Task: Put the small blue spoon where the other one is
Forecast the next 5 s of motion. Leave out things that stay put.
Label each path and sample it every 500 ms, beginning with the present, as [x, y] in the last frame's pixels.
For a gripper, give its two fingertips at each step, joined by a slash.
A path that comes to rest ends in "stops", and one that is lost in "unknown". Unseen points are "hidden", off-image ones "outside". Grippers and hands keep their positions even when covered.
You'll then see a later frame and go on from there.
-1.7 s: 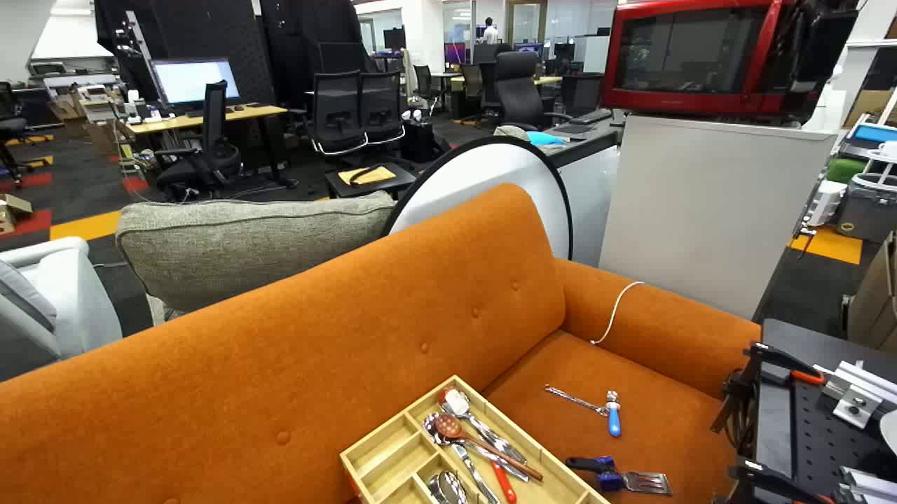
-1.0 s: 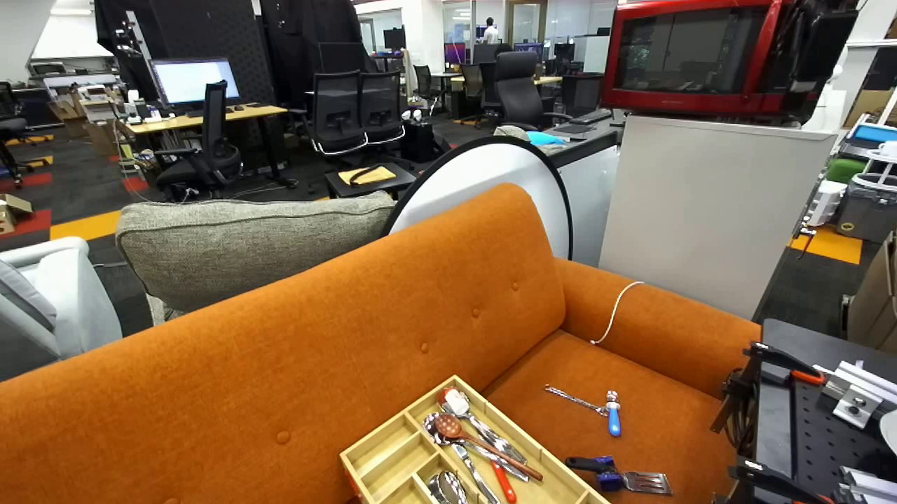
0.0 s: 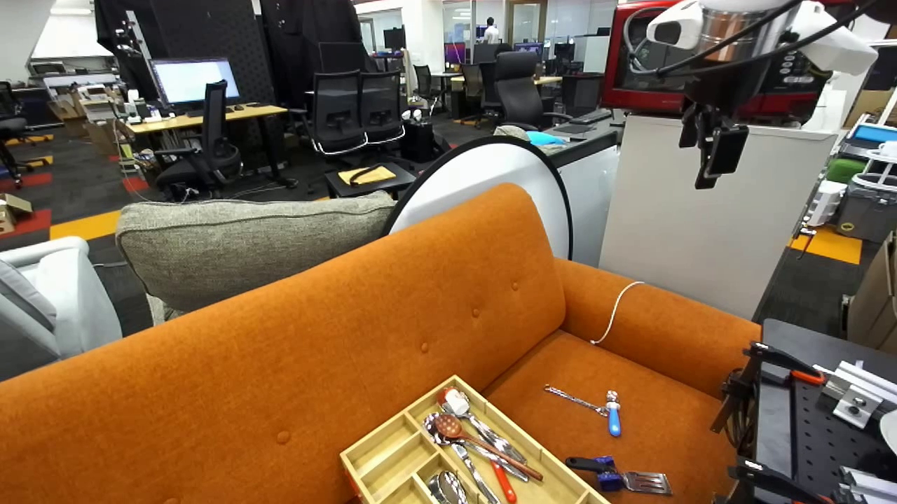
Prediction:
gripper: [684, 145]/[701, 183] [685, 155]/[703, 193] [628, 224]/[646, 262] [608, 246]/[624, 282] [609, 247]/[625, 283] [615, 298]/[627, 332] [612, 328]/[618, 360] [614, 329]/[619, 361] [632, 364]/[624, 391] [632, 379]/[618, 402] [627, 383]/[607, 402]

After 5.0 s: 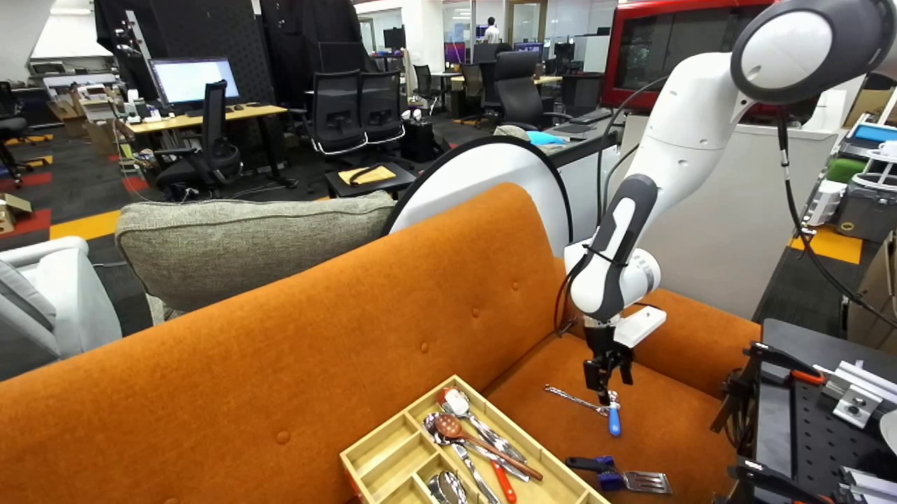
small blue-handled spoon: [614, 414] [614, 414] [614, 414] [613, 414] [610, 414] [606, 409] [605, 386] [593, 358] [582, 356] [579, 361] [547, 376]
gripper: [627, 383]/[607, 402] [632, 409]/[604, 421] [629, 419]/[598, 427] [630, 422]/[603, 426] [617, 425]/[607, 427] [613, 421]/[603, 422] [612, 391]/[604, 394] [605, 359]/[599, 366] [594, 366]/[592, 376] [594, 364]/[592, 374] [562, 370]/[563, 381]

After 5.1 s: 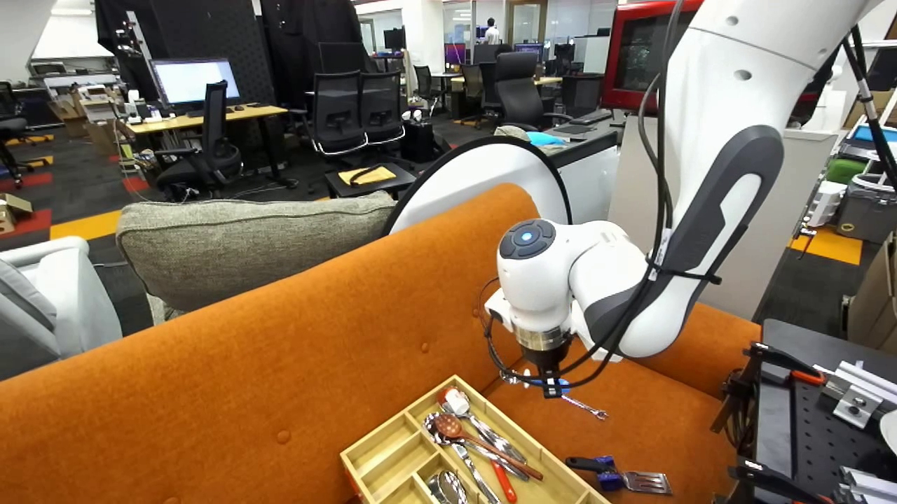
small blue-handled spoon: [535, 382] [520, 424] [519, 437] [527, 479] hidden hidden hidden hidden hidden hidden hidden
gripper: [549, 378]/[551, 391] [532, 425]/[540, 438] [533, 427]/[540, 440] [548, 478]/[558, 492] outside outside outside outside outside [525, 476]/outside [522, 438]/[561, 483]

